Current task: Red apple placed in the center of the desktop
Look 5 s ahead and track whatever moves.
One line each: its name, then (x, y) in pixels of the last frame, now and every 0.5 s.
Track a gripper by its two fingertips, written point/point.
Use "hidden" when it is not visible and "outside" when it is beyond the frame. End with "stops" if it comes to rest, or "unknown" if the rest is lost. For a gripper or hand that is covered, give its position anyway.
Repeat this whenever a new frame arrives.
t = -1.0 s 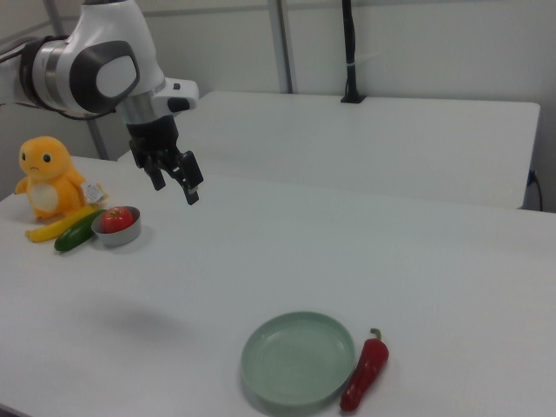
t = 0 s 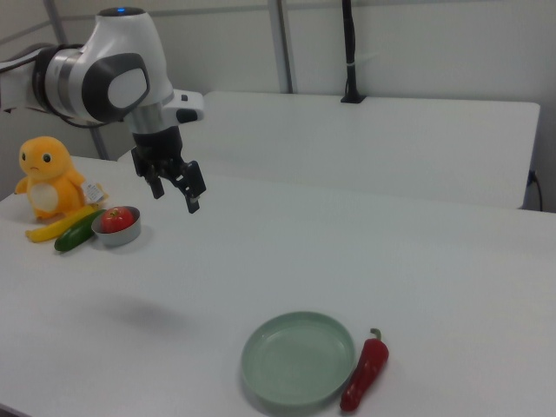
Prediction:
red apple: (117, 222) (117, 222) (117, 222) (117, 222) (117, 222) (117, 222) (117, 222) (117, 222) (123, 205) (130, 187) (145, 193)
gripper: (195, 210)/(163, 197) (168, 194)/(138, 183) (148, 185)/(118, 174) (133, 196)/(103, 186) (130, 207)/(100, 199) (128, 217)/(97, 212) (129, 217)/(99, 214) (130, 216)/(107, 214) (123, 196)/(100, 193) (137, 169)/(114, 165) (161, 189)/(138, 187)

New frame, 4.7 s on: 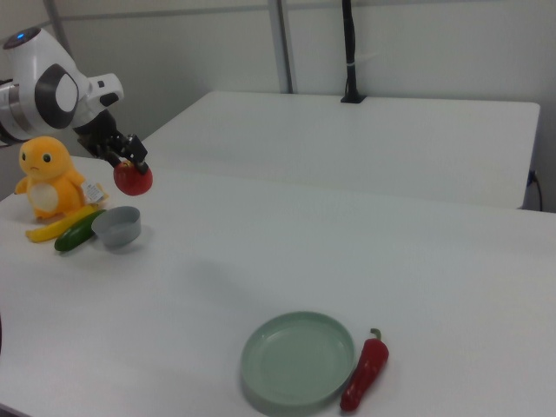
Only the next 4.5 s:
red apple: (133, 178) (155, 207) (177, 236) (186, 246) (185, 255) (183, 273) (177, 296) (174, 308) stops
gripper: (145, 170)/(123, 168) (179, 207)/(155, 206) (195, 232)/(171, 231) (201, 238)/(177, 236) (199, 240)/(176, 238) (202, 238)/(171, 235) (208, 229)/(177, 226) (208, 219)/(176, 216) (201, 219)/(170, 215) (188, 207)/(156, 199)

